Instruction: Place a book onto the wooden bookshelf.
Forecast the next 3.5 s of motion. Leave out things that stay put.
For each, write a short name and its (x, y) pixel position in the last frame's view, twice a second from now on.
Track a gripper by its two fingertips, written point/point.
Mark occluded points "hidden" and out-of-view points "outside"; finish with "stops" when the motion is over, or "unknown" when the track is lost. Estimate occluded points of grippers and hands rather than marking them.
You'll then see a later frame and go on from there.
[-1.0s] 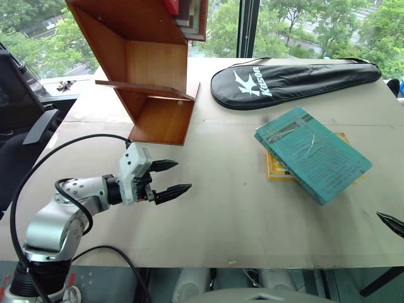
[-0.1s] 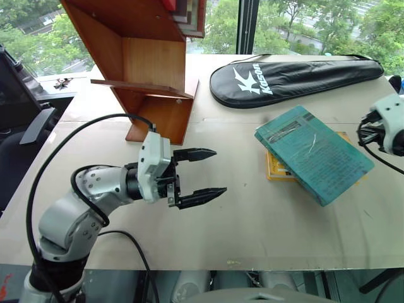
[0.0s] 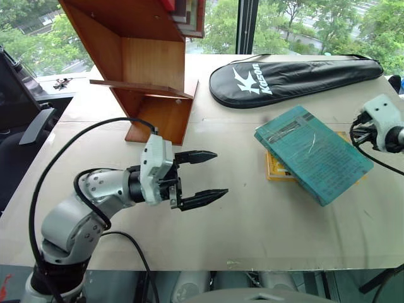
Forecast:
teal book: (312, 153) (294, 160) (282, 161) (279, 160) (278, 152) (260, 111) (222, 11) (152, 56)
left gripper: (218, 155)/(229, 190) (212, 158)/(227, 185) (218, 166)/(230, 176) (254, 155)/(248, 159) (262, 142)/(255, 148) (247, 104)/(240, 111) (213, 16)/(206, 30) (162, 54)/(158, 72)
right gripper: (350, 134)/(357, 120) (331, 146)/(335, 131) (341, 169)/(358, 147) (348, 211)/(369, 174) (343, 205)/(367, 169) (338, 186)/(364, 155) (327, 158)/(351, 128) (315, 145)/(339, 114)

